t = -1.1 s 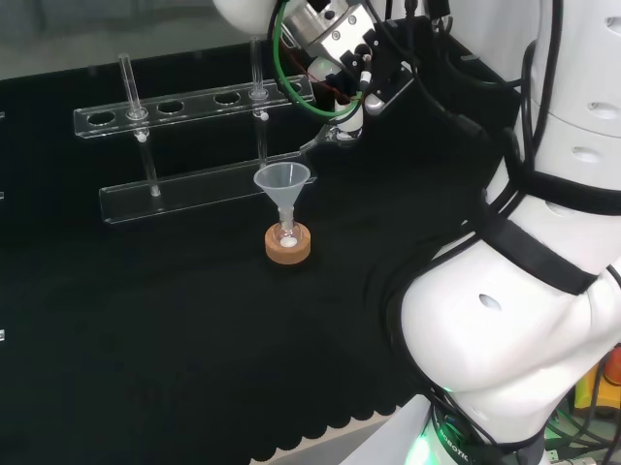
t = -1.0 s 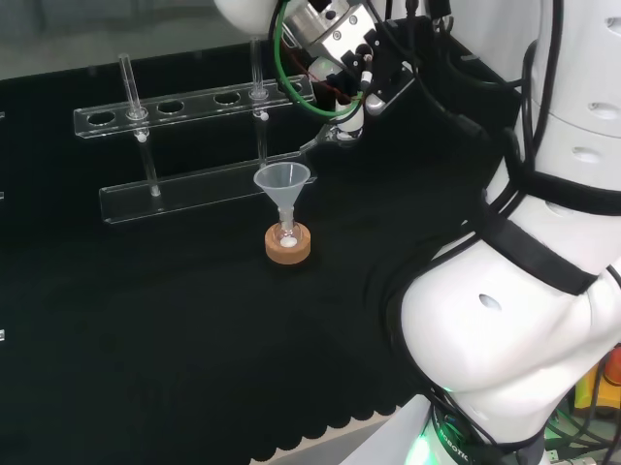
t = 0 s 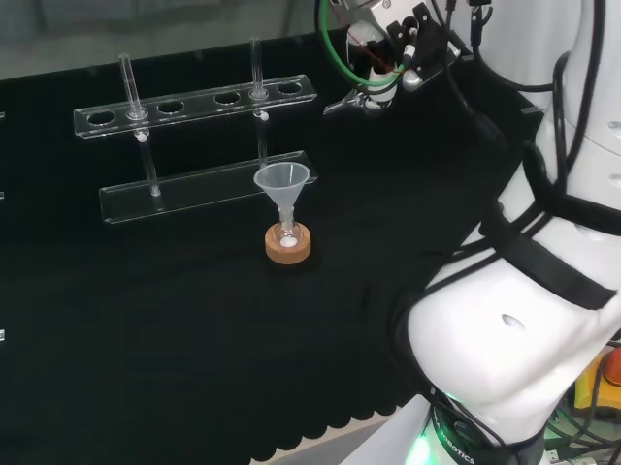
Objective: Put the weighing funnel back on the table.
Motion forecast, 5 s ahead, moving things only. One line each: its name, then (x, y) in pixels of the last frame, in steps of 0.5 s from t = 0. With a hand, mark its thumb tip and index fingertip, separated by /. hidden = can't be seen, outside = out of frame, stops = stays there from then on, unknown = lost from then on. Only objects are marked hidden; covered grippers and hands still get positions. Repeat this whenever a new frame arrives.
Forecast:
glass weighing funnel: (357, 101) (346, 114) (348, 127) (374, 145) (380, 157) (378, 163) (379, 171) (379, 174) (376, 173) (374, 174) (372, 175)
five-fingered robot hand: (373, 104)/(367, 89) (363, 116)/(358, 101) (365, 131)/(361, 115) (390, 150)/(388, 133) (395, 162)/(393, 146) (392, 167)/(390, 151) (392, 176)/(390, 159) (392, 178)/(390, 162) (389, 177)/(387, 161) stops

